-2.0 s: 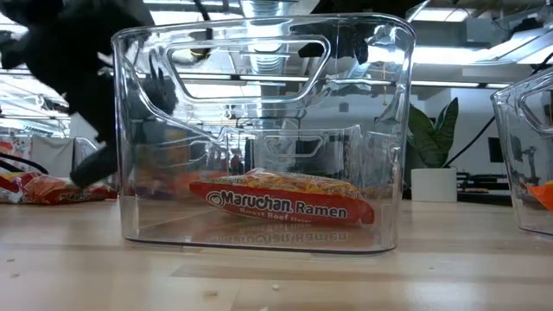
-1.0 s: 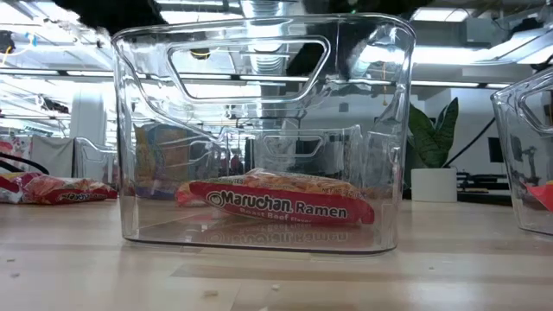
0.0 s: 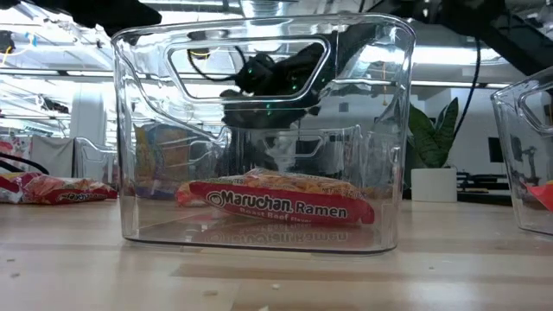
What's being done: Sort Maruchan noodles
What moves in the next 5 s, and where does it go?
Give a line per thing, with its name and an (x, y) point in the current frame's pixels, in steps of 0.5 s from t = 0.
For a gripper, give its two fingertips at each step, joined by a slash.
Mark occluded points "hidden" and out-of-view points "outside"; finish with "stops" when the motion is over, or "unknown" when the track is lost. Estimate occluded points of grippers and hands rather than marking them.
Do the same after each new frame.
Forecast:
orange ramen packet: (232, 192) hidden hidden hidden hidden hidden hidden (365, 196) (416, 198) (428, 199) (430, 199)
robot's left gripper: (160, 19)/(160, 19) (159, 23)/(159, 23) (158, 29)/(158, 29) (157, 31)/(157, 31) (156, 35)/(156, 35) (152, 46)/(152, 46) (149, 53)/(149, 53) (151, 49)/(151, 49) stops
robot's right gripper: (217, 169)/(217, 169) (245, 177)/(245, 177) (253, 175)/(253, 175) (231, 178)/(231, 178) (265, 198)/(266, 198) (297, 204)/(298, 203) (335, 202)/(335, 202) (375, 201)/(375, 201) (407, 192)/(407, 192) (402, 152)/(405, 154) (413, 186)/(433, 185)

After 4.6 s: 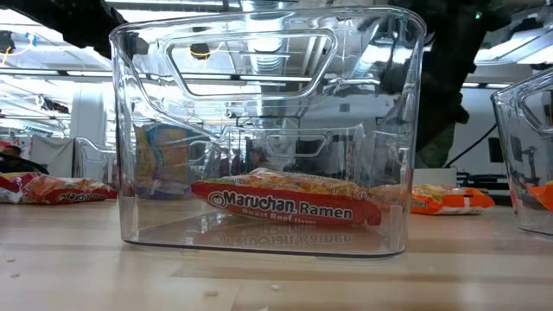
orange ramen packet: (430, 199) (430, 199) (436, 194) (450, 200) (413, 161) hidden hidden hidden (545, 149) stops
robot's left gripper: (151, 49)/(151, 49) (150, 49)/(150, 49) (150, 50)/(150, 50) (150, 49)/(150, 49) (151, 49)/(151, 49) (151, 49)/(151, 49) (151, 49)/(151, 49) (151, 49)/(151, 49) (151, 49)/(151, 49) (151, 49)/(151, 49) (146, 60)/(146, 60)
robot's right gripper: (406, 157)/(411, 158) (408, 184)/(430, 184) (409, 207)/(434, 207) (417, 193)/(417, 193) (395, 121)/(395, 121) (418, 51)/(418, 51) outside outside outside (361, 66)/(363, 67) (358, 123)/(363, 121)

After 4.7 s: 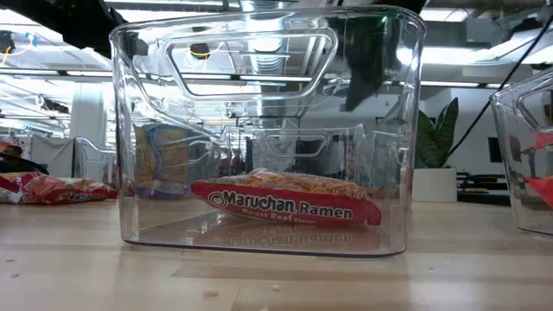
red ramen packet: (52, 188) (52, 188) (52, 188) (52, 188) (52, 187) (52, 189) (51, 187) (57, 183) (67, 178) (70, 174) (89, 148)
robot's left gripper: (150, 51)/(150, 51) (146, 59)/(146, 59) (140, 122)/(138, 121) (72, 178)/(73, 186) (67, 163)/(67, 171) (54, 185)/(54, 194) (37, 183)/(37, 183) (56, 165)/(56, 165) (61, 163)/(61, 163) (70, 160)/(70, 160) (92, 124)/(92, 124)
robot's right gripper: (347, 115)/(350, 114) (363, 124)/(372, 125) (329, 106)/(338, 114) (325, 123)/(334, 130) stops

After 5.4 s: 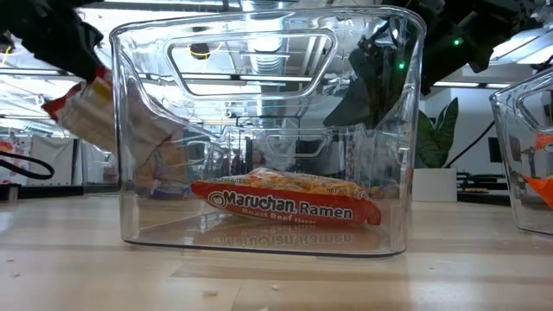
red ramen packet: (114, 116) (123, 109) (127, 105) (128, 105) (138, 90) (161, 34) (192, 35) (223, 86) (255, 136) (255, 180) (255, 180)
robot's left gripper: (116, 84)/(116, 84) (127, 74)/(127, 74) (132, 69)/(132, 69) (132, 69)/(132, 69) (135, 66)/(135, 66) outside outside outside outside outside (143, 10)/outside

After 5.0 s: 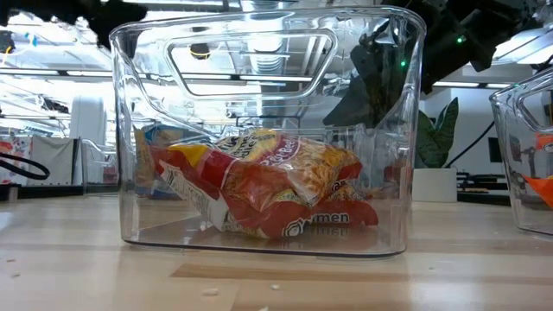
blue ramen packet: hidden hidden hidden hidden hidden (16, 194) (33, 200) (33, 200) (40, 200) (66, 201) (62, 166)
robot's left gripper: (143, 10)/outside outside outside outside outside outside (59, 56)/(59, 56) outside outside (36, 199)/outside (45, 150)/(45, 150)

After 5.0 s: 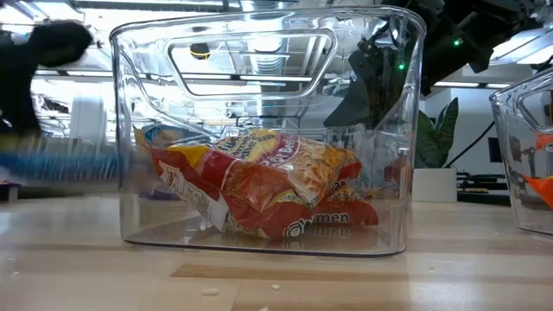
blue ramen packet: (62, 166) (137, 37) (179, 74) (183, 116) (175, 154) stops
robot's left gripper: (45, 150)/(45, 150) (143, 20)/(143, 20) (187, 55)/(187, 55) (175, 105)/(175, 105) (172, 108)/(173, 109) (195, 62)/(192, 51) (179, 48)/(168, 32) (173, 40)/(161, 24) (82, 4)/outside outside outside
robot's right gripper: (325, 124)/(334, 132) (324, 123)/(333, 131) (325, 123)/(333, 131) (327, 127)/(336, 135) (327, 127)/(335, 134) (326, 126)/(335, 134) (321, 117)/(329, 125) (306, 70)/(315, 80) (307, 74)/(315, 84) (307, 76)/(316, 85) (308, 80)/(317, 88)

